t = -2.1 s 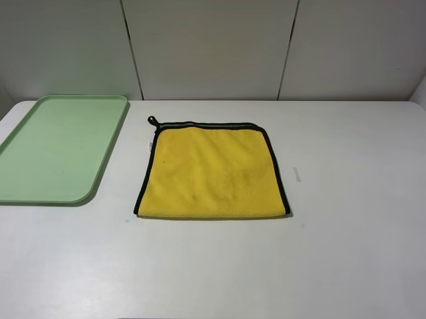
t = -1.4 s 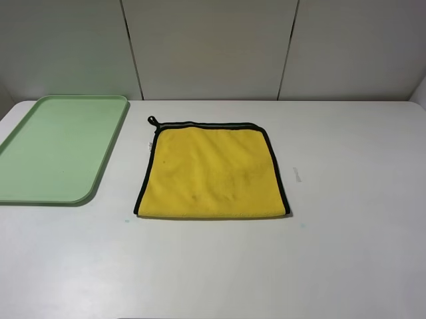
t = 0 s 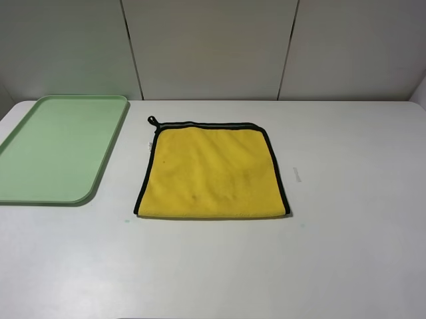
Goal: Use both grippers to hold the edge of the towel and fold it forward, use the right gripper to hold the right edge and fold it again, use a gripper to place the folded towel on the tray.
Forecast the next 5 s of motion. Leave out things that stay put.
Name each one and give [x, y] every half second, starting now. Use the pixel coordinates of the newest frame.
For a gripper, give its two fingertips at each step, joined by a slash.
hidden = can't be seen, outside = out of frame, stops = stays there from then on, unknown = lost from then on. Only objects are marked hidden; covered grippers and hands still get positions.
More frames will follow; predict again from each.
left gripper: outside outside [11, 219]/[0, 143] [71, 204]/[60, 131] [105, 216]/[109, 148] [126, 225]/[136, 159] [132, 229]/[145, 168] [138, 228]/[150, 171] [143, 227]/[155, 174] [150, 223]/[162, 173] [150, 223]/[162, 173]
right gripper: outside outside [410, 215]/[425, 146] [371, 234]/[388, 157] [329, 243]/[329, 167] [294, 233]/[290, 170] [277, 239]/[269, 179] [275, 233]/[268, 175] [273, 226]/[266, 171] [270, 225]/[263, 172] [262, 225]/[256, 174]

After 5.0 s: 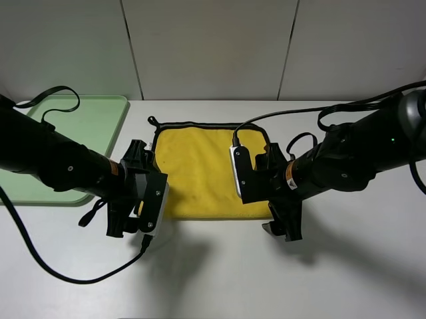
left gripper: [150, 223]/[162, 173] [150, 222]/[162, 173] [145, 214]/[150, 194] [145, 211]/[147, 203] [141, 195]/[142, 190] [135, 177]/[136, 172] [122, 175]/[122, 170] [126, 171]/[127, 167] [137, 162]/[138, 157] [142, 152]/[143, 148] [145, 158]/[146, 153]
right gripper: [262, 226]/[256, 174] [265, 215]/[263, 169] [272, 211]/[271, 189] [277, 208]/[276, 200] [291, 192]/[291, 187] [307, 172]/[308, 168] [311, 162]/[313, 158] [296, 157]/[298, 152] [280, 153]/[281, 148] [279, 146]/[280, 142] [278, 149]/[280, 144]

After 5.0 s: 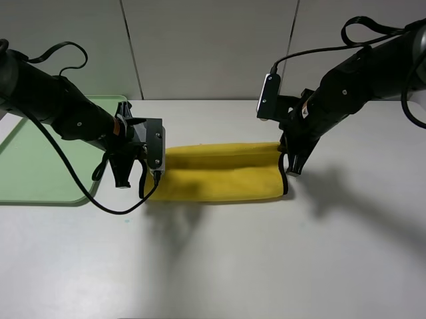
left gripper: [145, 158]/[146, 153] [148, 175]/[146, 130] [148, 175]/[146, 130] [149, 175]/[146, 129] [153, 172]/[149, 126] [156, 170]/[150, 124] [159, 167]/[148, 124] [162, 166]/[146, 127] [162, 169]/[138, 144] [162, 173]/[130, 161] [165, 176]/[129, 171]
right gripper: [278, 149]/[280, 144] [276, 167]/[281, 128] [282, 155]/[292, 116] [309, 128]/[333, 88] [370, 114]/[416, 72] outside outside outside outside outside outside

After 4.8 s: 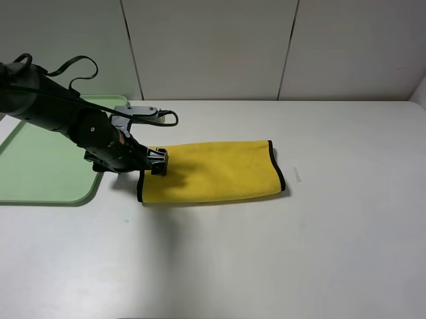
yellow towel with black trim: [211, 172] [211, 173] [211, 173] [203, 172] [202, 172] [189, 169] [183, 168] [202, 175] [212, 174] stops
left gripper: [162, 175]/[125, 171] [170, 177]/[136, 171] [175, 178]/[142, 171] [162, 175]/[151, 173] [158, 174]/[153, 173] [156, 153]/[151, 152] [164, 140]/[160, 139] [211, 167]/[206, 166] [229, 174]/[223, 171] [247, 180]/[208, 162] [251, 158]/[204, 135]

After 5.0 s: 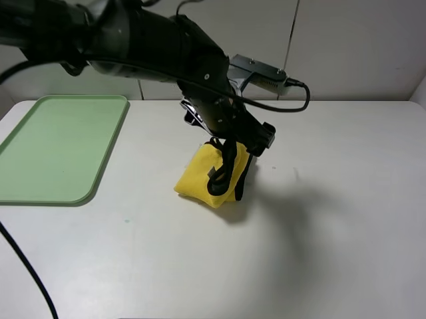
yellow towel with black trim: [215, 173] [215, 173] [216, 174] [222, 176] [230, 180] [236, 178] [236, 175] [176, 148] [121, 137] [81, 143] [63, 148]
left gripper: [251, 158]/[204, 135] [213, 148]/[160, 126] [208, 175]/[162, 152] [214, 186]/[173, 164] [222, 189]/[184, 171] [227, 187]/[208, 178] [222, 183]/[216, 180] [164, 147]/[160, 145] [109, 133]/[104, 132] [67, 144]/[63, 142] [51, 154]/[43, 151]

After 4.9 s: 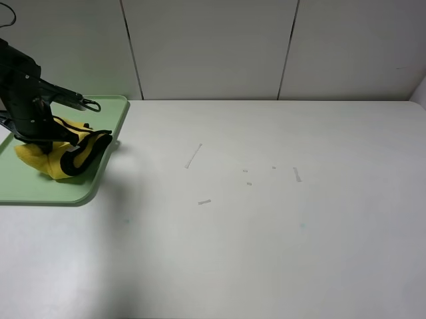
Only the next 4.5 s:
left gripper: [49, 154]/[45, 152] [61, 154]/[35, 147] [64, 149]/[21, 136] [42, 127]/[0, 111] [30, 108]/[0, 93] outside outside outside outside outside

